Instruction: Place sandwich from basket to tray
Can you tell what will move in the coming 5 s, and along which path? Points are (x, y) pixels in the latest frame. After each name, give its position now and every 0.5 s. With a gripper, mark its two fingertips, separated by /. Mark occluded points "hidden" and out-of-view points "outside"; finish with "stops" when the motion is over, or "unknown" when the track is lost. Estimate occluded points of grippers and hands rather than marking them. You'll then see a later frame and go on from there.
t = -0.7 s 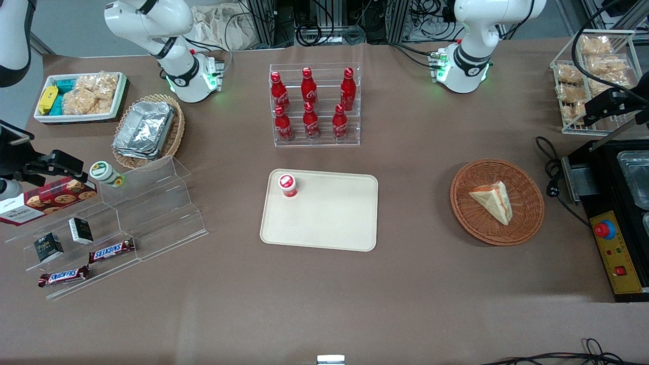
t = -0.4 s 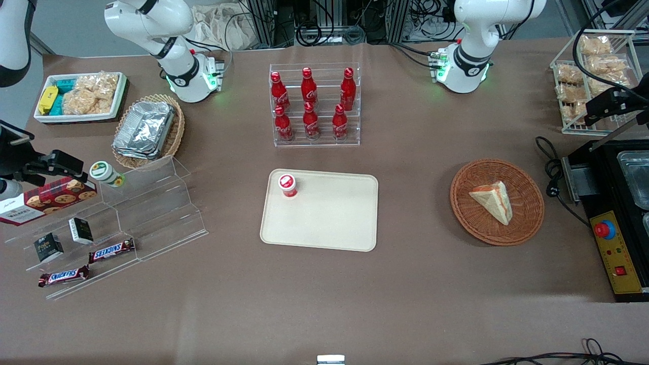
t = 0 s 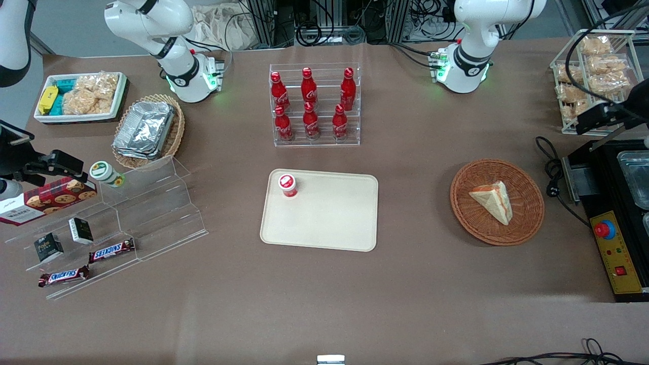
triangular sandwich: (494, 201) (494, 201) (494, 201) (494, 201) (494, 200) (497, 198) (502, 191) (449, 174) (401, 174) (374, 197) (361, 205)
right gripper: (577, 131)/(578, 119) (547, 159)/(549, 146) (518, 186)/(520, 174) (494, 207)/(497, 194) (490, 206)/(494, 194) (494, 202)/(497, 193) (499, 193)/(502, 184) (443, 174)/(452, 169) (394, 173)/(407, 172) (368, 198)/(380, 197) (354, 207)/(367, 206)

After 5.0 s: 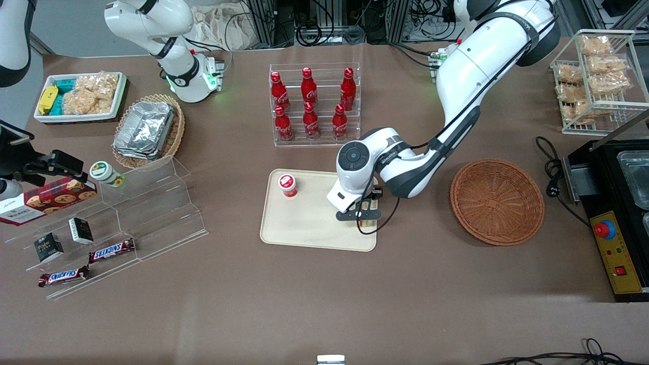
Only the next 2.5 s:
right gripper: (354, 207)/(367, 206) (356, 215)/(374, 213) (403, 217)/(421, 217) (449, 198)/(457, 192) (495, 174)/(498, 164) (542, 144)/(544, 132)

